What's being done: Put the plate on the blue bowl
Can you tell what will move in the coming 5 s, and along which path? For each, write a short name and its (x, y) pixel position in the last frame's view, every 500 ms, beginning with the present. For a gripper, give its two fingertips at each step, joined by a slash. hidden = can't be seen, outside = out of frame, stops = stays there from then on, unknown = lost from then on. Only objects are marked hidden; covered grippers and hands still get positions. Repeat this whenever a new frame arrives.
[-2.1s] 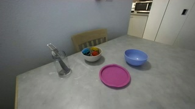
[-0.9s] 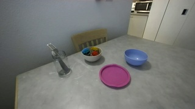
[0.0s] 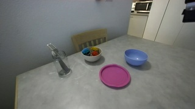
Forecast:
gripper: outside/(190, 20) (162, 29)/(157, 35) (133, 46)/(134, 55) (130, 50)/(131, 60) (124, 59)/(124, 69) (111, 69)/(110, 80) (111, 71)/(110, 82) (113, 79)/(112, 91) (115, 84)/(114, 93) (115, 85)/(115, 91) (115, 85)/(115, 87)

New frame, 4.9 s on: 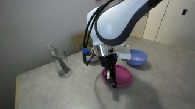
gripper: (115, 85)/(115, 87) (114, 84)/(114, 86) (116, 78)/(116, 80) (118, 70)/(118, 72) (111, 70)/(110, 76) (109, 76)/(106, 88) (108, 81)/(102, 92) (110, 80)/(104, 91) (114, 81)/(108, 90) (113, 83)/(110, 87) (111, 84)/(111, 85)

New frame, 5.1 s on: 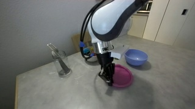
pink plastic plate: (118, 76) (119, 72) (120, 69) (126, 61) (132, 56) (137, 52) (142, 50) (140, 50) (139, 51) (138, 52) (138, 52)
gripper: (111, 84)/(111, 85) (110, 83)/(109, 84) (112, 78)/(111, 79) (118, 70)/(117, 71) (123, 62)/(122, 63) (129, 59)/(128, 60) (133, 56)/(132, 57) (130, 56)/(129, 57) (131, 55)/(130, 56) (131, 56)/(130, 57) (131, 59)/(130, 59)

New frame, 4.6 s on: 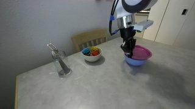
gripper: (131, 57)/(130, 57) (131, 59)/(130, 59) (130, 58)/(130, 59) (131, 57)/(130, 58) (131, 56)/(130, 57) (130, 57)/(129, 58) (130, 57)/(127, 60) (129, 54)/(123, 59) (127, 49)/(120, 54) (130, 42)/(123, 48) (135, 42)/(131, 47)

